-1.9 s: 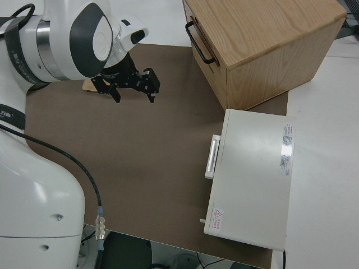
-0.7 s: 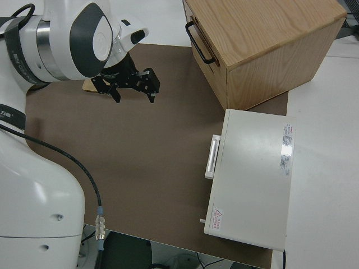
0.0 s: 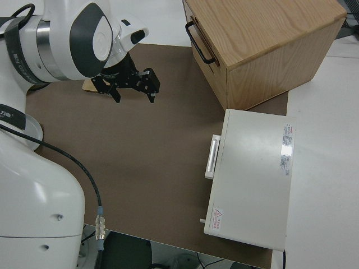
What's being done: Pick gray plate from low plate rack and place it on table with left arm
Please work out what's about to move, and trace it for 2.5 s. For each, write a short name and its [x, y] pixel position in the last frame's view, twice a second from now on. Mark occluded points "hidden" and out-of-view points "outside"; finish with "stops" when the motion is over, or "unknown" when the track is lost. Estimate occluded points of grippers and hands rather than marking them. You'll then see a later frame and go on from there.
gray plate: [22, 133] [29, 135] [33, 136] stops

